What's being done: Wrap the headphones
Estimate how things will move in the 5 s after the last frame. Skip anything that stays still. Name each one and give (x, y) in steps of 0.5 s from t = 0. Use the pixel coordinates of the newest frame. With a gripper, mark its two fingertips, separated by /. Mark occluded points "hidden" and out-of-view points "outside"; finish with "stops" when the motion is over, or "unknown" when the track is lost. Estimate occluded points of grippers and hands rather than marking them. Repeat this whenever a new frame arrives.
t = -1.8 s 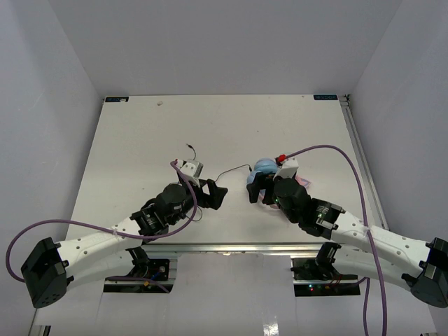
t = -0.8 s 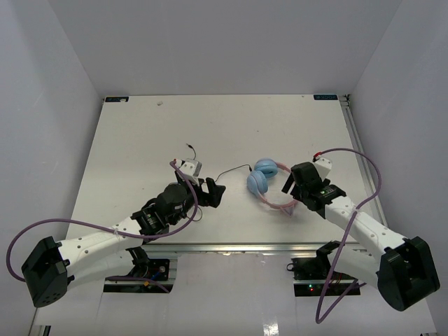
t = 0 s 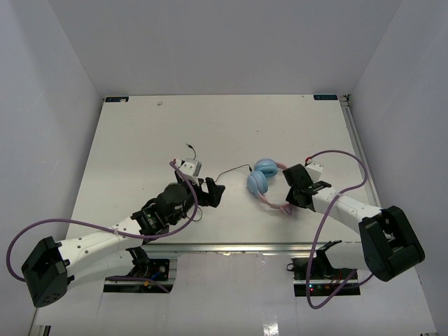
pink and blue cat-ear headphones: (273, 185) (252, 181) (240, 195) (234, 204) (236, 205) (243, 203) (242, 197) (240, 193) (243, 196) (244, 196) (245, 201)
thin black headphone cable: (206, 182) (193, 190) (189, 201) (187, 208) (187, 209) (197, 211) (201, 212) (201, 213) (203, 213) stops
robot's left gripper: (204, 180)/(224, 186) (206, 174)/(225, 179) (228, 154)/(246, 162) (234, 167)/(245, 174) (232, 174)/(242, 181) (232, 181)/(235, 183) (213, 179)/(216, 180) (213, 179)/(216, 180) (216, 177)/(228, 180) (219, 163)/(237, 175) (216, 160)/(234, 175)
robot's right gripper: (292, 198)/(298, 201) (281, 182)/(282, 182) (256, 182)/(257, 181) (253, 185)/(254, 184) (255, 186)/(256, 186) (251, 186)/(265, 178) (258, 176)/(276, 172) (254, 177)/(267, 174) (256, 182)/(258, 182) (256, 183)/(258, 183) (257, 188)/(259, 188)

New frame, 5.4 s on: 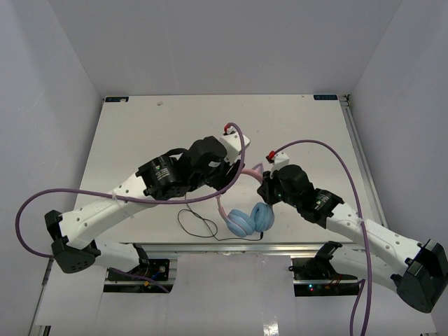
pink and blue cat-ear headphones: (246, 204) (246, 207) (247, 209) (248, 209) (236, 185) (223, 160) (215, 144) (211, 149) (214, 152) (215, 176) (218, 220)
thin black headphone cable: (206, 216) (207, 216) (208, 218) (212, 218) (214, 214) (231, 200) (250, 192) (250, 206) (249, 211) (245, 223) (240, 224)
robot's left gripper: (216, 162)/(232, 177) (233, 172)/(242, 188) (238, 174)/(243, 185) (240, 183)/(241, 185) (208, 167)/(210, 168) (191, 134)/(193, 134) (186, 133)/(188, 133) (176, 134)/(178, 134) (182, 139)/(184, 139) (181, 144)/(182, 145) (219, 195)/(219, 197)
robot's right gripper: (257, 190)/(259, 190) (256, 193)/(258, 193) (255, 194)/(257, 193) (252, 195)/(264, 190) (258, 170)/(277, 163) (257, 178)/(272, 164) (240, 192)/(247, 178) (239, 198)/(242, 192) (231, 212)/(232, 206) (230, 218)/(230, 218) (224, 194)/(224, 194)

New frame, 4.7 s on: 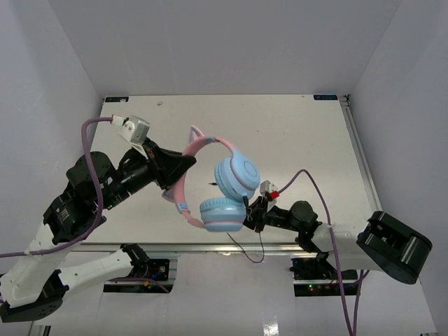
pink and blue cat-ear headphones: (216, 183) (220, 239) (229, 214) (225, 207) (228, 218) (226, 222) (226, 215) (227, 205) (226, 188) (227, 175) (227, 164)
thin black headphone cable: (244, 228) (238, 223) (245, 198) (242, 189) (246, 186) (249, 187) (249, 186) (248, 185) (243, 184) (241, 182) (237, 181)
robot's left gripper: (194, 156)/(195, 157) (222, 201)/(223, 203) (218, 193)/(219, 195) (201, 182)/(202, 183) (209, 191)/(210, 192) (211, 196)/(212, 198) (207, 193)/(208, 194) (203, 187)/(205, 188) (197, 171)/(199, 172) (201, 166)/(203, 166) (199, 160)/(201, 160)
robot's right gripper: (230, 216)/(230, 216) (224, 184)/(224, 184) (231, 150)/(231, 150) (238, 163)/(238, 163) (245, 147)/(245, 147) (251, 146)/(251, 146) (253, 143)/(253, 143) (244, 151)/(244, 151) (237, 174)/(237, 174) (229, 188)/(229, 188) (223, 194)/(223, 194)

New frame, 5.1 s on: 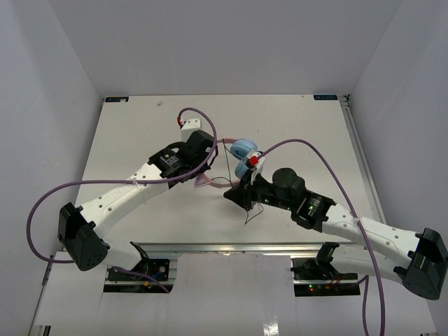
pink and blue cat-ear headphones: (227, 163) (224, 161) (219, 160) (219, 156) (219, 155) (218, 156) (218, 156) (218, 164) (216, 192) (217, 202) (217, 208)
thin black headphone cable: (237, 181) (232, 179) (225, 175) (218, 169) (217, 169) (215, 169) (214, 169) (213, 175) (215, 188) (222, 188) (222, 189)
robot's left gripper: (198, 161)/(200, 161) (191, 162)/(193, 161) (183, 163)/(185, 163) (184, 162)/(185, 162) (185, 164)/(187, 163) (186, 165)/(188, 164) (189, 166)/(191, 165) (190, 167)/(192, 166) (189, 177)/(191, 178) (194, 182)/(196, 183) (200, 183)/(201, 185)
robot's right gripper: (223, 195)/(223, 195) (224, 194)/(224, 194) (217, 199)/(217, 199) (219, 207)/(221, 204) (213, 212)/(218, 202) (213, 208)/(218, 199) (217, 212)/(219, 207) (228, 204)/(228, 204) (248, 156)/(248, 156) (246, 138)/(246, 138) (245, 144)/(245, 144)

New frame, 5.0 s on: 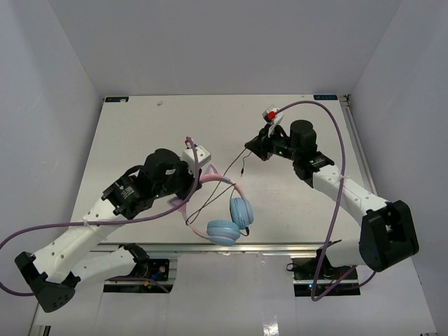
pink and blue cat-ear headphones: (217, 208) (216, 204) (215, 205) (215, 206) (219, 205) (220, 199) (222, 185) (222, 178) (221, 178) (221, 176) (221, 173)
thin black headphone cable: (222, 189) (222, 187) (224, 185) (226, 184) (227, 184) (225, 183) (224, 179) (221, 179) (220, 180) stops
robot's left gripper: (200, 183)/(201, 185) (194, 181)/(195, 183) (191, 182)/(192, 183) (192, 183)/(193, 185) (195, 182)/(196, 183) (196, 179)/(197, 180) (195, 170)/(197, 171) (194, 172)/(196, 172) (192, 173)/(194, 173) (189, 172)/(191, 172) (187, 171)/(189, 171)
robot's right gripper: (245, 144)/(245, 144) (244, 151)/(244, 151) (250, 149)/(250, 149) (258, 147)/(258, 147) (257, 143)/(257, 143) (241, 155)/(241, 155) (228, 181)/(228, 181) (220, 193)/(220, 193) (218, 205)/(218, 205) (213, 209)/(213, 209) (213, 210)/(213, 210)

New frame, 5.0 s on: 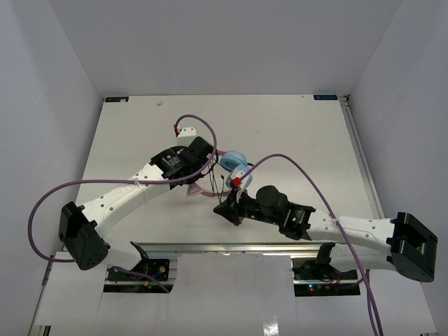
pink and blue cat-ear headphones: (221, 173) (218, 169) (215, 167) (212, 165) (207, 164) (206, 163) (208, 161) (212, 160) (229, 172) (235, 181) (240, 179)
thin black headphone cable: (216, 179) (213, 178) (210, 176) (207, 175) (202, 175) (200, 173) (201, 168) (202, 164) (219, 173) (226, 181) (232, 178)
robot's left gripper: (187, 171)/(189, 171) (183, 169)/(185, 169) (180, 168)/(182, 167) (176, 167)/(178, 166) (170, 167)/(172, 166) (168, 166)/(169, 166) (165, 159)/(167, 158) (176, 165)/(178, 164) (197, 166)/(198, 166) (213, 171)/(214, 172) (215, 169)/(217, 170)
robot's right gripper: (213, 210)/(213, 210) (210, 213)/(210, 213) (209, 214)/(209, 214) (208, 211)/(208, 211) (206, 212)/(206, 212) (201, 211)/(202, 210) (204, 218)/(204, 217) (213, 211)/(213, 211) (224, 207)/(224, 207) (234, 206)/(234, 206) (234, 206)/(234, 206)

